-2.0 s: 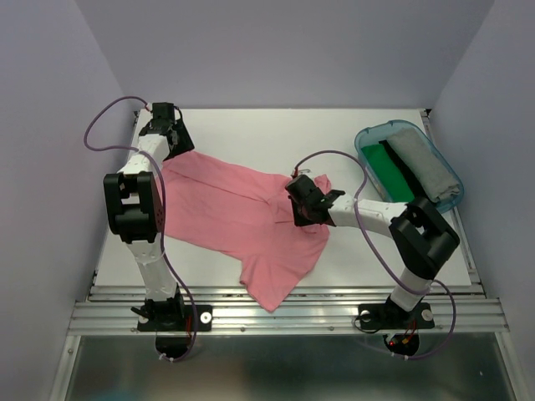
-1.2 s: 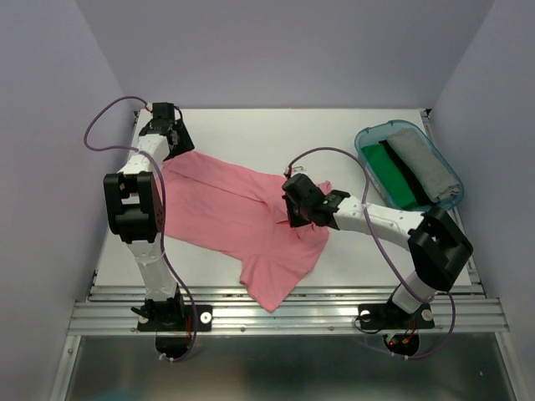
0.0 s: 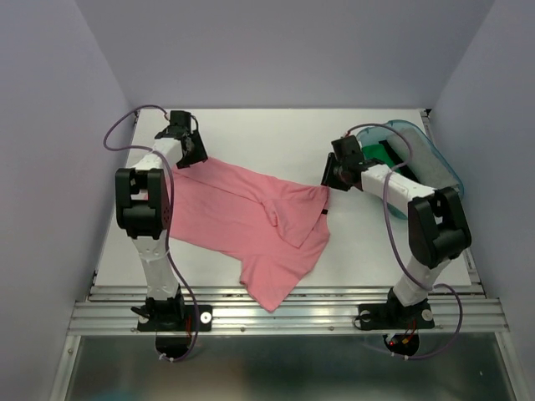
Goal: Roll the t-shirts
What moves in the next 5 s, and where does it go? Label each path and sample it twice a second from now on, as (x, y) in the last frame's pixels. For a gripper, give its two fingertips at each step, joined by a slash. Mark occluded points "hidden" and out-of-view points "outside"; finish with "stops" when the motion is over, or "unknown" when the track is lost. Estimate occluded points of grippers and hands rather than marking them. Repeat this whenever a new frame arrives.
robot's left gripper: (190, 166)/(203, 161) (187, 173)/(200, 168) (187, 173)/(200, 168) (186, 173)/(199, 168) (182, 173)/(195, 168) stops
robot's right gripper: (321, 184)/(330, 186) (323, 181)/(329, 182) (326, 180)/(332, 181) (329, 181)/(329, 181) (330, 183)/(330, 183) (324, 178)/(328, 179) (326, 182)/(327, 182) (334, 183)/(334, 183) (338, 185)/(338, 185) (342, 185)/(342, 185) (329, 193)/(335, 195)

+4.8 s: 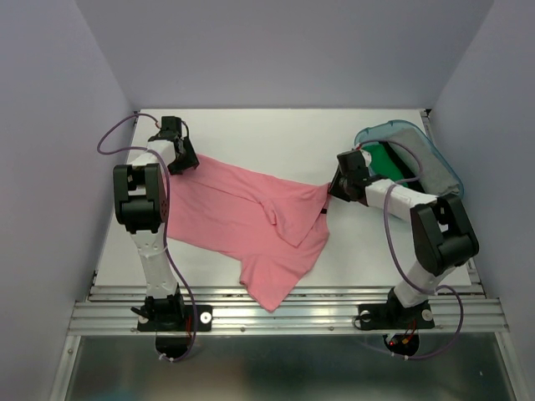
robot's left gripper: (182, 173)/(195, 167) (182, 173)/(194, 168) (181, 173)/(194, 167) (181, 172)/(194, 167) (177, 153)/(190, 147) (176, 153)/(190, 147) (176, 153)/(190, 147) (177, 153)/(190, 147) (177, 153)/(191, 147) (179, 156)/(191, 150) (183, 168)/(194, 163)
robot's right gripper: (330, 190)/(336, 193) (329, 193)/(334, 195) (337, 192)/(337, 192) (331, 181)/(344, 185) (280, 229)/(293, 225) (283, 235)/(291, 232) (290, 231)/(290, 231) (289, 229)/(289, 229) (289, 245)/(301, 236) (311, 206)/(318, 206) (319, 191)/(320, 191)

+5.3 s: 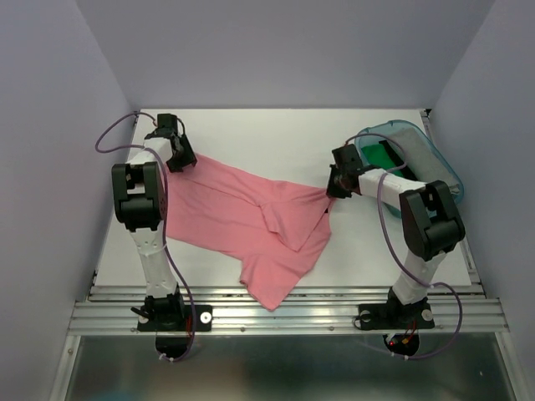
robot's left gripper: (183, 170)/(194, 165) (175, 172)/(186, 166) (159, 170)/(168, 165) (167, 173)/(174, 168) (170, 170)/(171, 170) (171, 168)/(171, 168) (165, 163)/(165, 163) (164, 172)/(164, 172) (161, 174)/(168, 170) (181, 170)/(181, 170) (176, 170)/(176, 170)
robot's right gripper: (329, 194)/(329, 194) (328, 192)/(328, 192) (328, 192)/(328, 192) (328, 192)/(328, 192) (328, 192)/(328, 192) (328, 192)/(328, 192) (328, 192)/(328, 192) (328, 192)/(328, 192) (321, 186)/(332, 188) (319, 198)/(319, 198) (323, 190)/(323, 190)

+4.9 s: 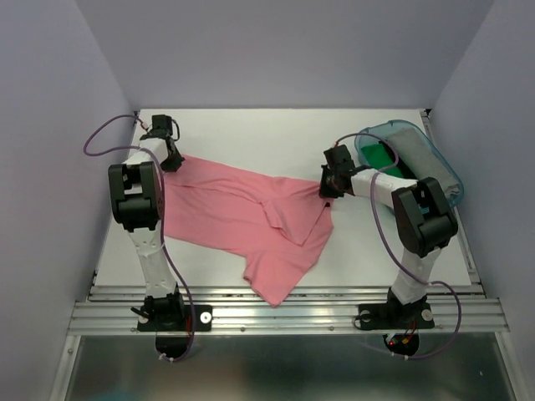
pink t-shirt: (249, 218) (262, 192) (260, 190) (260, 190) (260, 190) (260, 190) (261, 190) (260, 187) (259, 182) (258, 178) (258, 173)
robot's left gripper: (176, 170)/(176, 170) (181, 163)/(181, 163) (166, 161)/(168, 160) (164, 230)/(171, 223) (161, 223)/(168, 215) (167, 218)/(167, 218) (168, 210)/(168, 210) (167, 208)/(167, 208) (165, 191)/(165, 191) (165, 180)/(165, 180) (163, 177)/(163, 177)
robot's right gripper: (322, 194)/(322, 194) (329, 156)/(329, 156) (316, 158)/(325, 158) (310, 198)/(321, 199) (316, 208)/(328, 209) (324, 232)/(338, 236) (317, 251)/(328, 256) (321, 240)/(321, 240) (333, 195)/(333, 195) (338, 178)/(338, 178) (340, 166)/(340, 166)

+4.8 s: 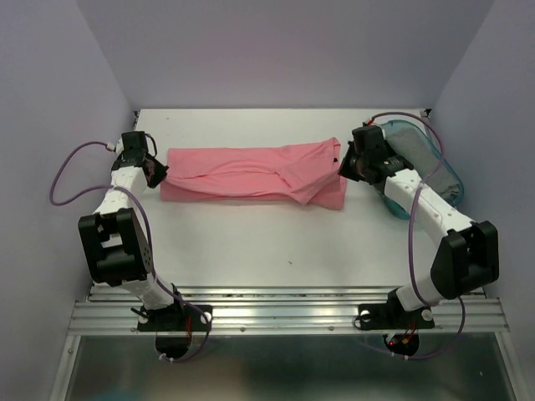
robot's left gripper: (163, 177)/(163, 177) (162, 173)/(162, 173) (163, 178)/(163, 178) (163, 175)/(163, 175) (158, 174)/(172, 162) (181, 168)/(196, 158) (182, 168)/(197, 158) (182, 168)/(197, 158) (182, 168)/(197, 159) (182, 170)/(197, 161) (192, 174)/(207, 166)
robot's right gripper: (341, 170)/(341, 170) (339, 166)/(339, 166) (337, 160)/(337, 160) (331, 151)/(331, 151) (317, 158)/(334, 163) (308, 178)/(318, 183) (303, 178)/(310, 182) (304, 172)/(304, 172) (294, 157)/(295, 158) (290, 155)/(298, 159) (326, 178)/(326, 178)

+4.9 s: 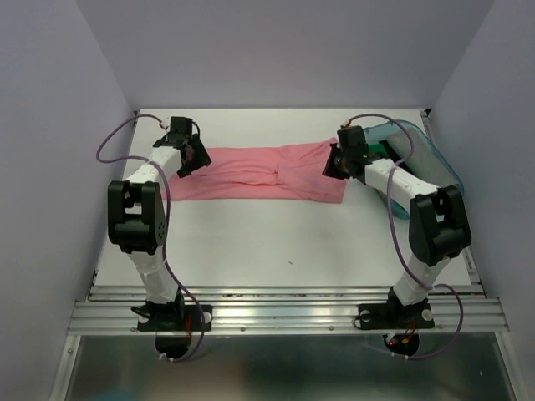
pink t-shirt: (257, 172) (251, 165) (245, 158) (244, 158) (244, 158) (253, 171) (262, 186) (262, 184) (261, 180) stops
robot's left gripper: (191, 173)/(206, 165) (191, 179)/(206, 173) (179, 166)/(196, 160) (176, 173)/(192, 168) (174, 182)/(189, 177) (193, 205)/(208, 201) (223, 224)/(239, 218) (216, 204)/(233, 197) (212, 204)/(229, 198) (204, 185)/(220, 179) (197, 184)/(214, 178)
robot's right gripper: (324, 173)/(324, 173) (325, 177)/(325, 177) (308, 143)/(312, 143) (291, 167)/(298, 168) (274, 170)/(280, 171) (301, 175)/(308, 177) (309, 163)/(316, 165) (297, 149)/(304, 150) (284, 139)/(293, 139) (285, 148)/(296, 149) (269, 208)/(279, 208)

